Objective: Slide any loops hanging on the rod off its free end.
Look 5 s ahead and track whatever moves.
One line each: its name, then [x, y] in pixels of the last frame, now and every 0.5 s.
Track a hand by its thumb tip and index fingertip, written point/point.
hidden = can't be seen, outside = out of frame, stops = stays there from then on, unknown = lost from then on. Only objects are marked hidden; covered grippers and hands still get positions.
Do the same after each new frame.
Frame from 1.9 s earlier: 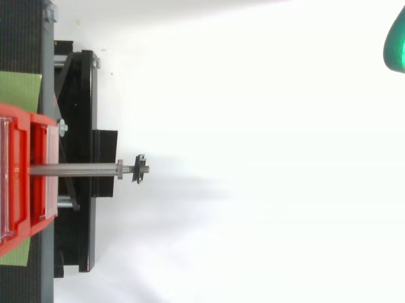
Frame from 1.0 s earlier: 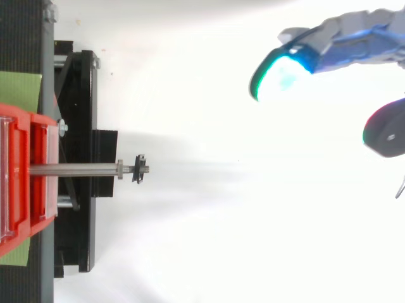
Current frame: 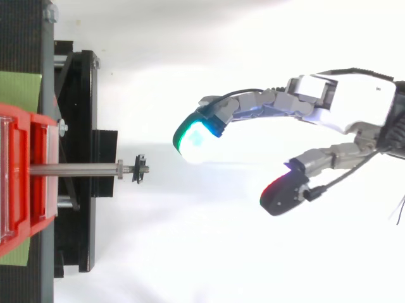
black rectangular loop: [142, 169] [142, 169] [142, 169] [142, 169] [142, 169] [142, 169] [142, 169] [142, 169] [142, 169] [146, 172] [151, 175]
black rectangular loop: [139, 169] [139, 169] [139, 169] [139, 169] [139, 169] [139, 169] [139, 169] [139, 169] [138, 170] [142, 171] [145, 175]
robot hand with glowing fingertips: [258, 198]/[187, 159] [223, 193]/[158, 160] [187, 188]/[130, 160] [175, 204]/[115, 168] [168, 213]/[108, 178] [159, 215]/[104, 183] [156, 204]/[105, 179] [153, 197]/[114, 180] [145, 181]/[130, 179] [145, 182]/[131, 179] [144, 187]/[130, 180]

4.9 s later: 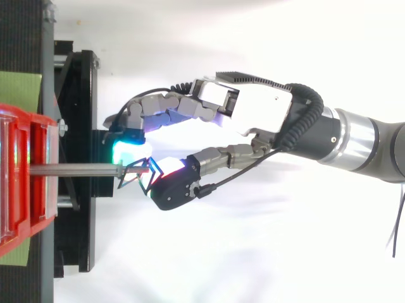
black rectangular loop: [153, 175] [146, 174] [140, 173] [138, 171] [135, 168] [140, 164] [160, 163] [188, 153] [210, 136] [214, 129] [218, 135]
black rectangular loop: [146, 175] [141, 174] [136, 172] [135, 171] [130, 165] [129, 159] [146, 164] [175, 152] [199, 133] [191, 121] [162, 120]
black rectangular loop: [132, 174] [131, 173] [130, 172] [129, 171] [123, 163] [120, 156] [137, 162] [159, 147] [181, 128] [188, 124] [188, 124]
robot hand with glowing fingertips: [144, 187]/[130, 179] [143, 187]/[133, 183] [143, 187]/[136, 187] [142, 186]/[137, 186] [139, 187]/[134, 186] [144, 188]/[140, 186] [165, 182]/[163, 182] [195, 170]/[193, 171] [218, 155]/[215, 157] [219, 149]/[213, 146] [214, 151]/[203, 140]

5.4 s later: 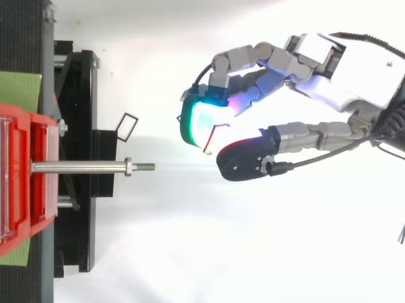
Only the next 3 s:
black rectangular loop: [216, 139] [210, 132] [205, 125] stops
robot hand with glowing fingertips: [214, 155]/[203, 146] [213, 151]/[205, 148] [213, 147]/[207, 149] [216, 142]/[211, 148] stops

